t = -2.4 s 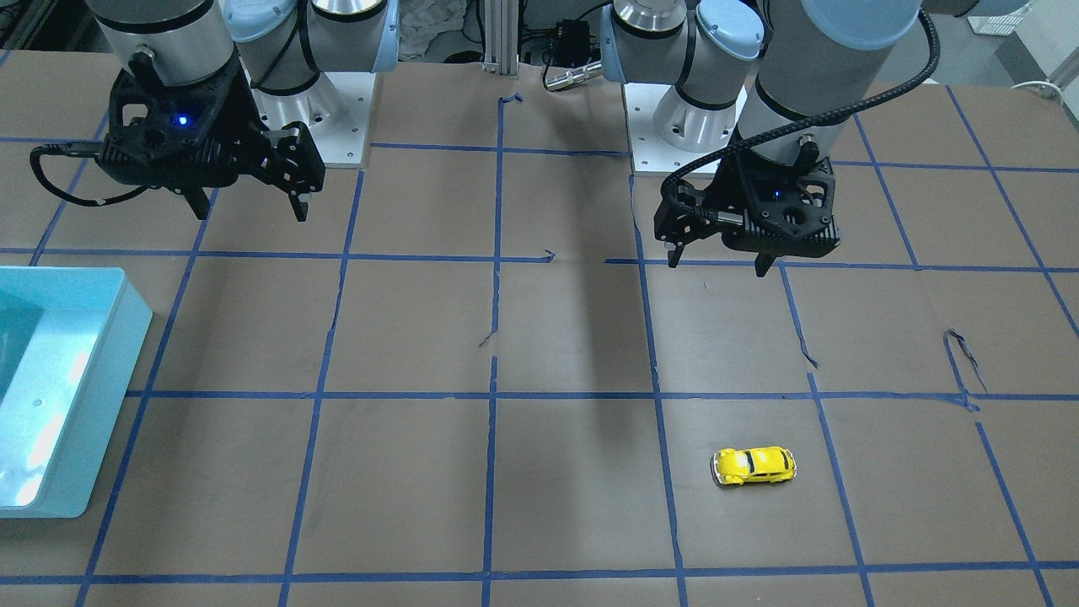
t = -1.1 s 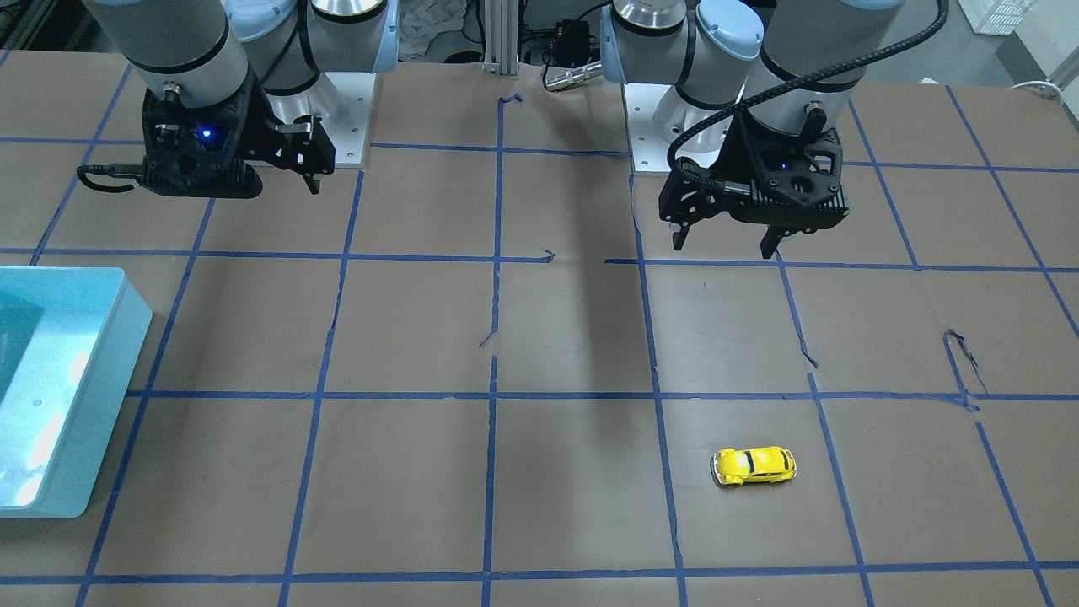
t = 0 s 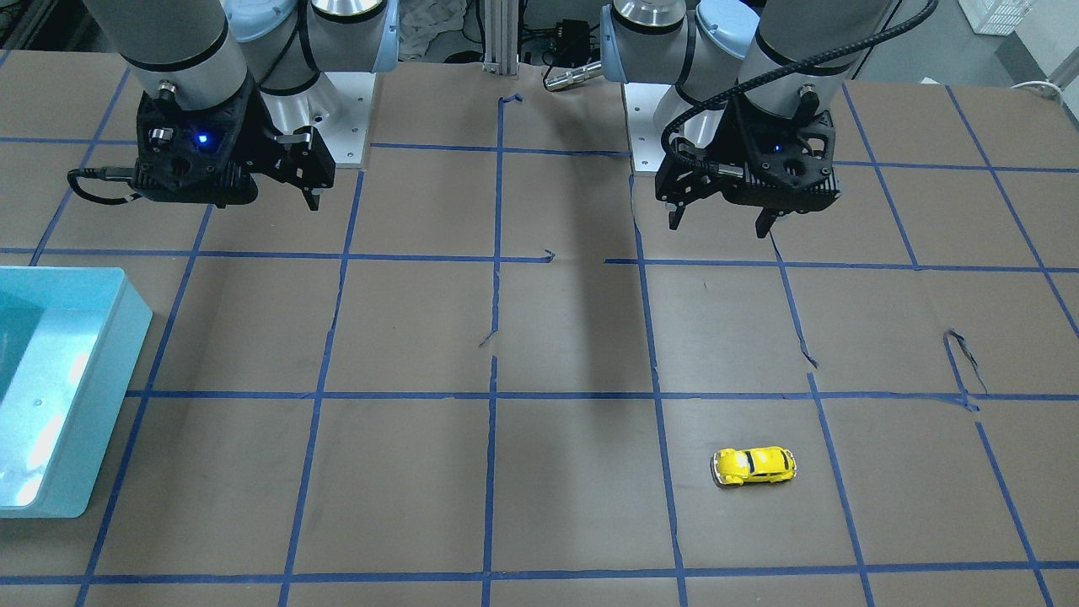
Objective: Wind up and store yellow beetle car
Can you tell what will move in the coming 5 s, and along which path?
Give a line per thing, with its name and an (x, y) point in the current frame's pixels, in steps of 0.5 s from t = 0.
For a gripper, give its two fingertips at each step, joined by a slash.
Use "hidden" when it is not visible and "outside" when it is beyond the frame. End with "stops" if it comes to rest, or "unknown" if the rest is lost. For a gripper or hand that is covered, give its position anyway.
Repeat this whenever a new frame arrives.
robot's left gripper: (754, 232)/(675, 226) (750, 222)/(672, 216) (750, 223)/(673, 217) (756, 227)/(679, 223) (767, 252)/(705, 278) (784, 278)/(760, 333) (776, 328)/(780, 393) (755, 397)/(767, 461) (749, 415)/(760, 478) (754, 426)/(764, 488) (753, 440)/(760, 479)
robot's right gripper: (312, 203)/(229, 201) (314, 209)/(230, 207) (315, 207)/(231, 205) (315, 207)/(231, 205) (314, 207)/(231, 206) (314, 207)/(231, 205) (316, 207)/(232, 205) (316, 206)/(233, 205) (314, 210)/(230, 209) (306, 221)/(217, 220) (303, 232)/(213, 230)

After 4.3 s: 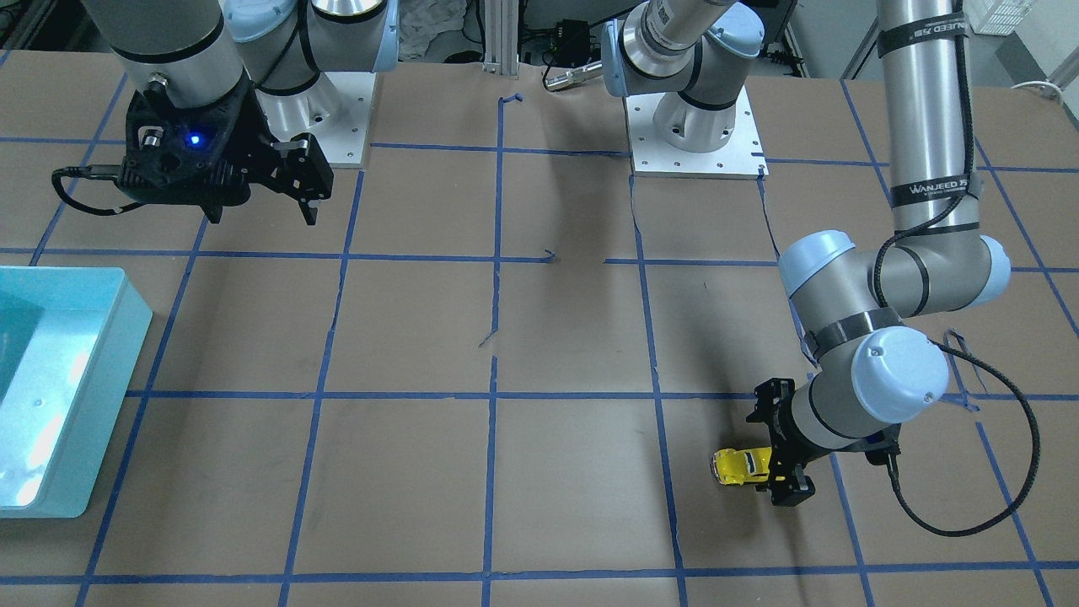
yellow beetle toy car: (754, 465) (754, 463) (744, 465) (711, 473) (677, 471) (651, 462) (664, 464) (709, 463) (754, 462) (683, 453) (613, 445)
robot's left gripper: (752, 422)/(763, 485) (753, 428)/(764, 488) (758, 448)/(764, 475) (735, 461)/(743, 490) (656, 451)/(661, 479) (652, 446)/(652, 474) (665, 448)/(665, 475) (700, 450)/(702, 477) (750, 447)/(753, 474) (785, 446)/(787, 472) (797, 431)/(805, 488)
robot's right gripper: (310, 217)/(223, 216) (304, 227)/(214, 225) (303, 237)/(213, 236) stops

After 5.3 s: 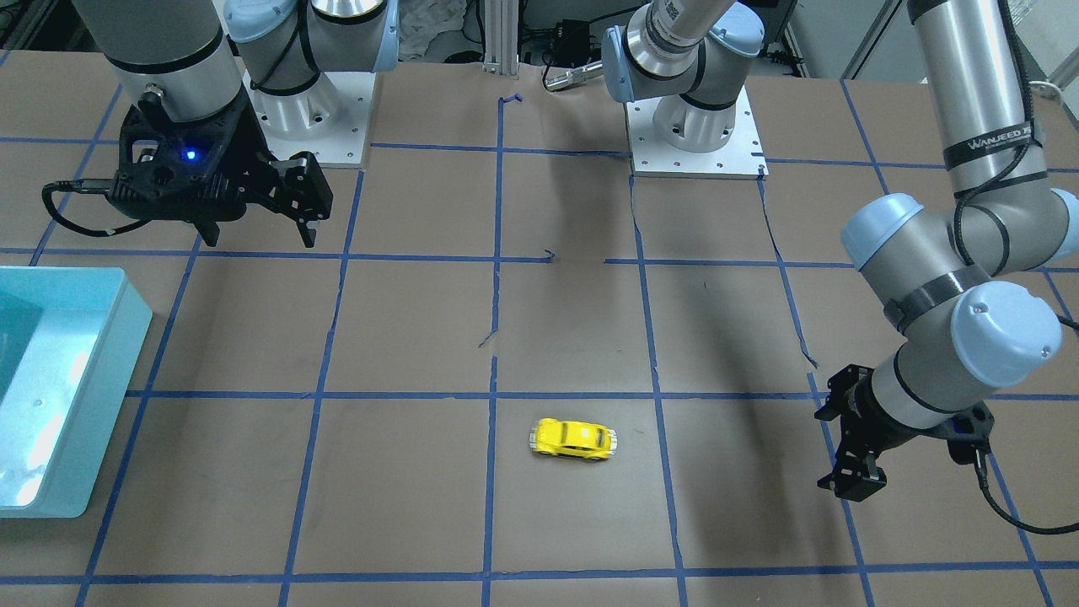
yellow beetle toy car: (573, 440) (300, 405) (185, 390) stops
robot's left gripper: (819, 421)/(823, 482) (883, 405)/(863, 464) (900, 398)/(854, 441) (820, 381)/(759, 413) (784, 340)/(711, 353) (770, 288)/(696, 289) (778, 278)/(703, 278) (778, 278)/(702, 277) (779, 280)/(704, 280) (780, 267)/(705, 268) (780, 258)/(705, 259)
robot's right gripper: (308, 239)/(220, 238) (307, 240)/(219, 239) (303, 234)/(216, 232) (307, 243)/(219, 242) (293, 278)/(203, 278) (319, 286)/(237, 295) (330, 279)/(259, 297) (286, 308)/(217, 331) (244, 321)/(183, 360) (197, 342)/(164, 400) (183, 351)/(175, 411)

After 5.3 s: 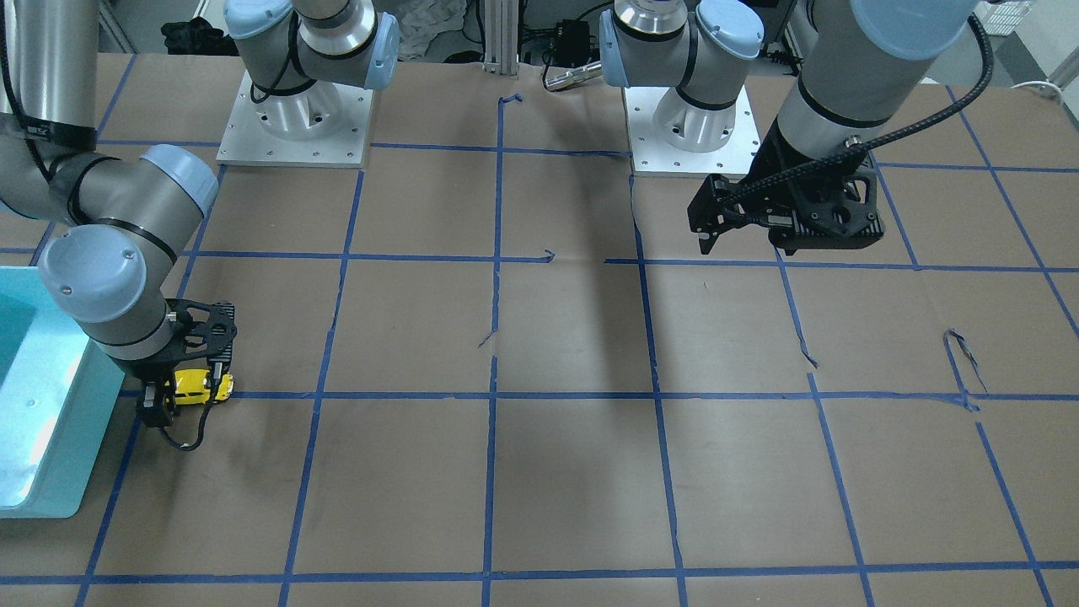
yellow beetle toy car: (191, 390) (189, 388) (187, 387) (180, 386) (145, 384) (73, 364) (2, 344) (13, 356) (24, 368) (34, 378) (34, 378)
robot's right gripper: (179, 350)/(173, 410) (188, 354)/(182, 412) (192, 366)/(188, 402) (188, 369)/(185, 397) (147, 368)/(142, 400) (26, 346)/(16, 381) outside (9, 349)/outside (35, 362)/(24, 390) (36, 352)/(19, 394) (0, 314)/outside

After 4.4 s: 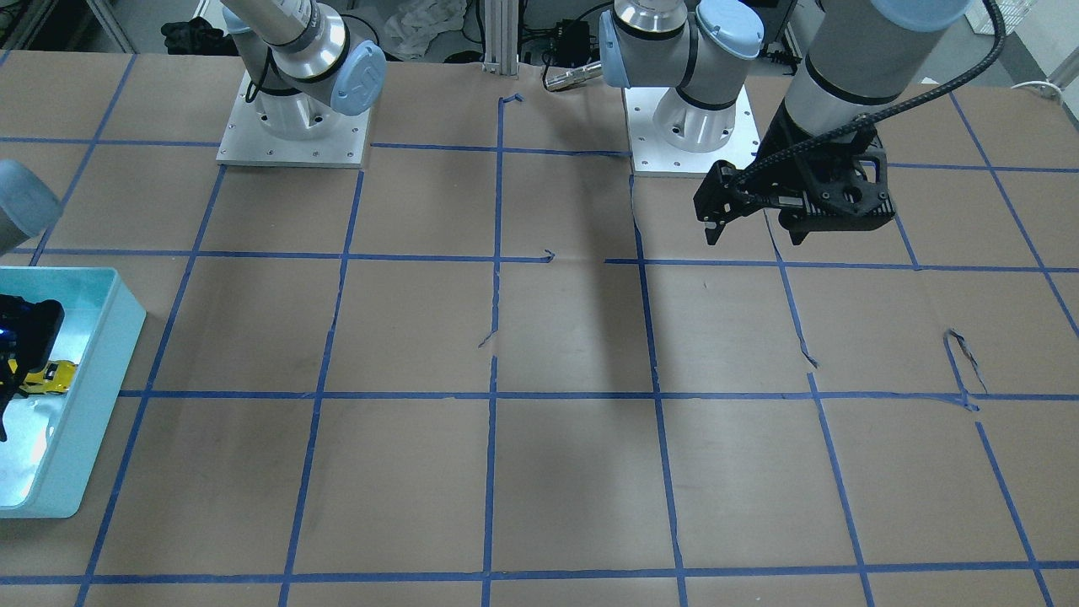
robot's left gripper: (789, 239)/(712, 240) (787, 241)/(710, 242) (786, 252)/(711, 254) (780, 247)/(705, 249) (777, 244)/(702, 245) (776, 244)/(701, 245) (777, 239)/(702, 240) (777, 220)/(702, 220) (773, 207)/(697, 206) stops
robot's right gripper: (37, 356)/(23, 392) (9, 321)/outside outside outside outside (31, 247)/outside (162, 253)/(60, 258) (269, 248)/(176, 241) (283, 249)/(191, 239) stops

